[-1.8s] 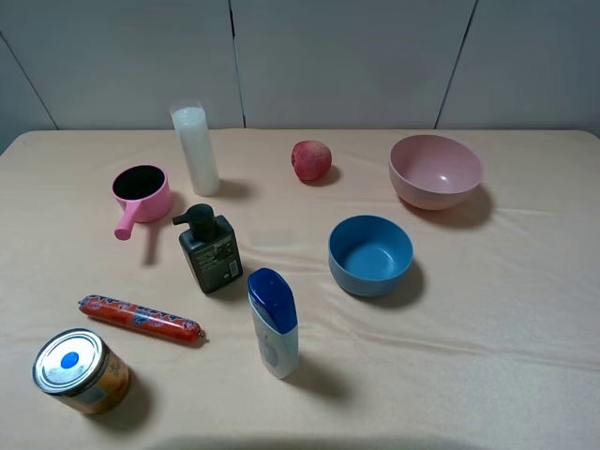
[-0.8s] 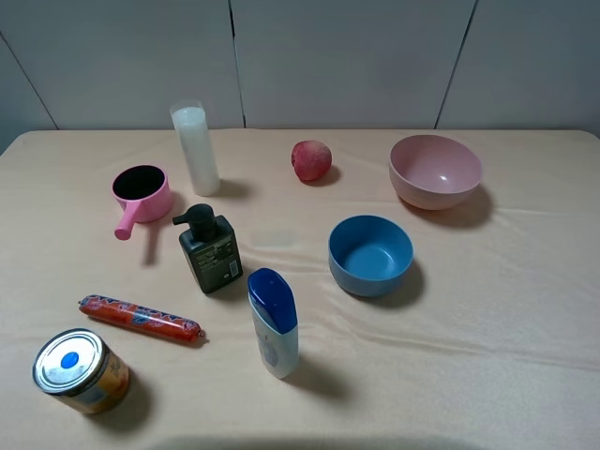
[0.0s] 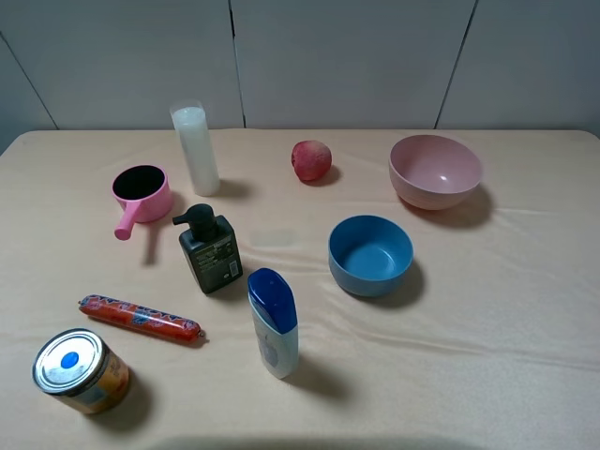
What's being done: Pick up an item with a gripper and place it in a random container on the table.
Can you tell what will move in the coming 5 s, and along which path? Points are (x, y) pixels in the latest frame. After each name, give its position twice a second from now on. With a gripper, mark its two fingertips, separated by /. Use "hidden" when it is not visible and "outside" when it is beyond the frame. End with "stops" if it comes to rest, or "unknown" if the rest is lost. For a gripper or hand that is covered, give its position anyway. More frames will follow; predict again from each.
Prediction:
black gripper: outside outside (590, 153)/(598, 150) (529, 109)/(598, 97) (472, 89)/(548, 75) (417, 73)/(488, 59) (365, 69)/(432, 55) (321, 90)/(383, 78) (303, 110)/(361, 99) (295, 125)/(349, 113) (291, 136)/(342, 125)

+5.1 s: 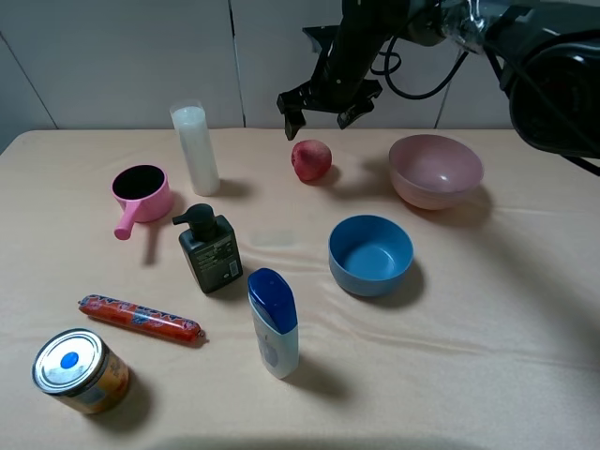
red peach: (311, 160) (311, 160) (311, 160) (311, 160) (313, 161) (313, 161) (316, 155) (324, 144) (342, 126) (356, 98) (381, 99)
black gripper: (290, 139)/(341, 127) (291, 152)/(341, 139) (290, 161)/(340, 148) (289, 167)/(337, 155) (292, 168)/(333, 157) (294, 168)/(331, 157) (298, 162)/(335, 151) (304, 151)/(343, 139) (321, 135)/(363, 121) (334, 108)/(379, 93) (358, 109)/(404, 93)

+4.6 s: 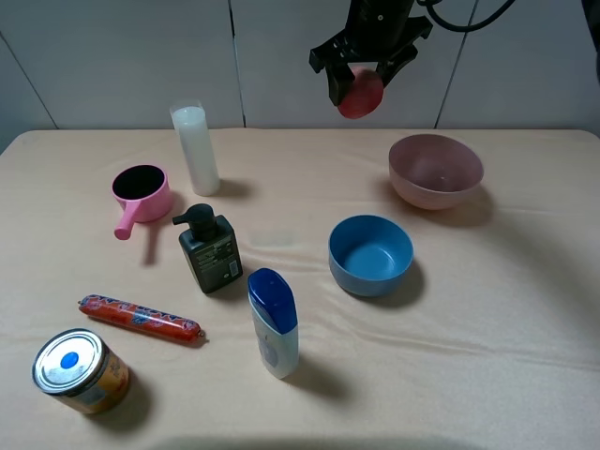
red peach: (359, 93) (387, 100) (414, 107) (433, 117) (442, 146) (442, 160) (441, 164) (437, 181) stops
black gripper: (337, 104)/(382, 87) (364, 111)/(409, 95) (391, 117)/(437, 103) (410, 126)/(455, 112) (421, 154)/(465, 142) (422, 167)/(464, 156) (420, 168)/(464, 156) (414, 168)/(466, 154) (425, 151)/(480, 137) (445, 113)/(512, 101) (499, 138)/(562, 130)

